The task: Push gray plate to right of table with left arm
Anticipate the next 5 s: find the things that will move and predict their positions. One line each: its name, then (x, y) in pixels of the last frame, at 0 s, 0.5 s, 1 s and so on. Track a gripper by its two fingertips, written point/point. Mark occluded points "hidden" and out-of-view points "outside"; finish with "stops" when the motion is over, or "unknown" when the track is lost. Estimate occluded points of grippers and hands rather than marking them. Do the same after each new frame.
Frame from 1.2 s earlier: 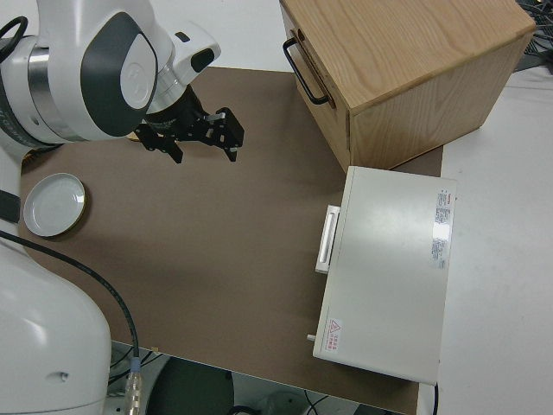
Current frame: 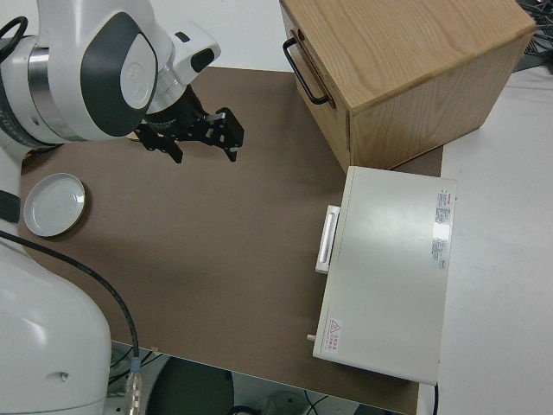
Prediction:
gray plate: (54, 205) (54, 205) (54, 205) (54, 205) (54, 205) (54, 205) (54, 205) (59, 206) (73, 209) (87, 212) (102, 215)
left gripper: outside outside outside outside outside outside (30, 203)/(17, 209) (38, 206)/(34, 209) (50, 211)/(46, 213) (62, 216)/(59, 217) (76, 220)/(73, 221)

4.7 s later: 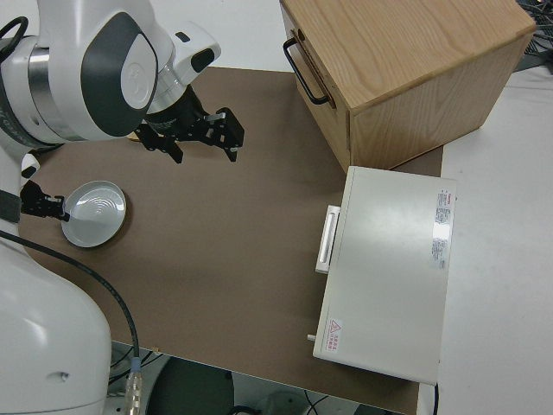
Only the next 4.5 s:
gray plate: (93, 214) (109, 217) (129, 220) (150, 222) (171, 224) stops
left gripper: (68, 218)/(65, 219) (83, 221)/(80, 222) (104, 225)/(100, 225) (127, 228)/(121, 228) (149, 230)/(142, 231) (152, 227)/(128, 234) (112, 206)/(85, 214) (63, 180)/(36, 190) (33, 165)/(7, 175) outside

